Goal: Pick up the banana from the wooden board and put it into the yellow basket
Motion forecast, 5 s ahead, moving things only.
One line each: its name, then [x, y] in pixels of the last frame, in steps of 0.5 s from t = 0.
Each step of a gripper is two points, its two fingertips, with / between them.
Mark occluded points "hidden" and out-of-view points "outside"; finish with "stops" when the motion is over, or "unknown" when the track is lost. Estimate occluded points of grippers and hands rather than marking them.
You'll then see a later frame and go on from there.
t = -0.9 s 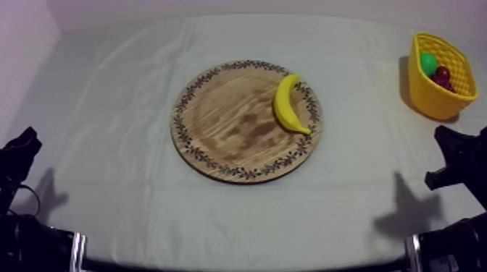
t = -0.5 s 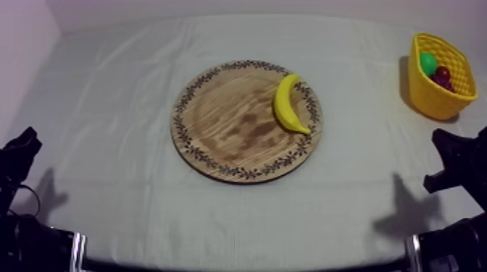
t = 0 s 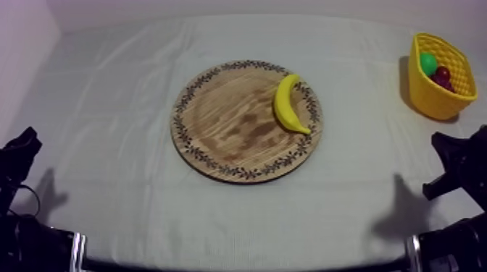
yellow banana: [287, 108] [287, 108] [287, 108] [287, 108] [287, 108] [287, 108] [287, 108] [287, 108] [287, 108] [290, 104] [307, 85]
robot's right gripper: [441, 145]/[441, 145] [463, 113]/[464, 113] [477, 18]/[477, 18] outside [320, 28]/[324, 27] [286, 63]/[320, 51] [271, 67]/[320, 53] [270, 96]/[314, 81] [271, 108]/[310, 94] [279, 108]/[303, 99] [289, 99]/[308, 92]

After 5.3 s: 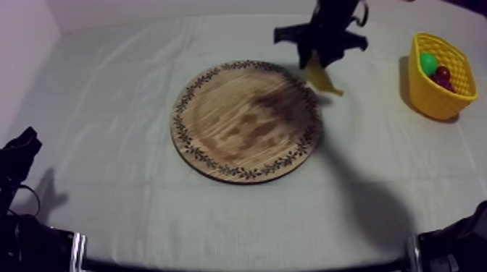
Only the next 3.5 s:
yellow banana: [317, 73] [386, 54] [456, 50] [439, 83] [435, 86] stops
robot's right gripper: [308, 68]/[328, 63] [392, 6]/[412, 9] [452, 34]/[470, 41] [457, 37]/outside [485, 3]/outside outside [484, 95]/[484, 95] [449, 144]/[449, 144]

